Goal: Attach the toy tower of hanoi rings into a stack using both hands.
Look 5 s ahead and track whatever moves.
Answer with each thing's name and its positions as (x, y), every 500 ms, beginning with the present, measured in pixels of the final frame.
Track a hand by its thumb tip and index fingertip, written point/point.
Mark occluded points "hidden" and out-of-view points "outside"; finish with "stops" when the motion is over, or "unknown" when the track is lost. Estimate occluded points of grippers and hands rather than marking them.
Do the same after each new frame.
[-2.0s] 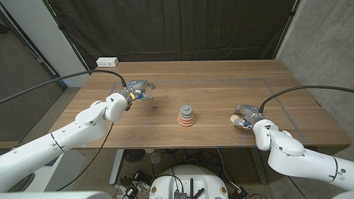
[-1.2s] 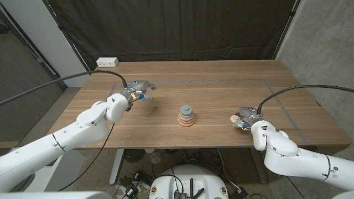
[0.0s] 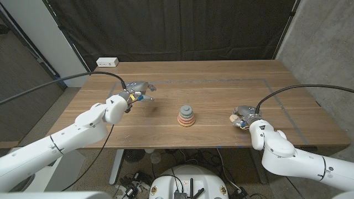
small cream ring with knob: (235, 118) (234, 119) (234, 119) (233, 118) (231, 114) (228, 109) (223, 104) (215, 101) (208, 99) (200, 97) (193, 96)
right robot hand: (232, 123)/(233, 114) (232, 123)/(232, 114) (232, 123)/(231, 115) (232, 122)/(230, 114) (231, 118)/(228, 110) (229, 114)/(226, 105) (225, 109)/(220, 99) (217, 106)/(212, 96) (211, 103)/(204, 94) (204, 101)/(197, 92) (197, 101)/(189, 92)

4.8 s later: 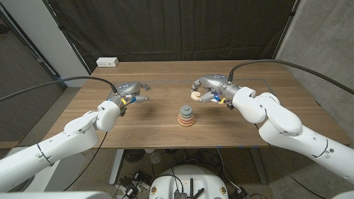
small cream ring with knob: (196, 96) (190, 97) (184, 99) (183, 102) (184, 105) (185, 106) stops
right robot hand: (200, 100)/(192, 91) (193, 101)/(186, 93) (188, 103)/(180, 95) (187, 106)/(179, 98) (187, 108)/(180, 101) (188, 109)/(180, 102) (188, 110)/(180, 103) (189, 111)/(181, 103) stops

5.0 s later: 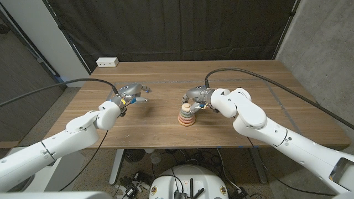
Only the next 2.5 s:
left robot hand: (149, 100)/(151, 91) (147, 101)/(150, 92) (147, 101)/(149, 92) (146, 98)/(148, 89) (145, 96)/(146, 86) (145, 95)/(145, 84)
right robot hand: (191, 111)/(183, 102) (191, 111)/(183, 102) (192, 110)/(183, 100) (200, 106)/(192, 96) (208, 103)/(201, 92) (214, 99)/(209, 88)

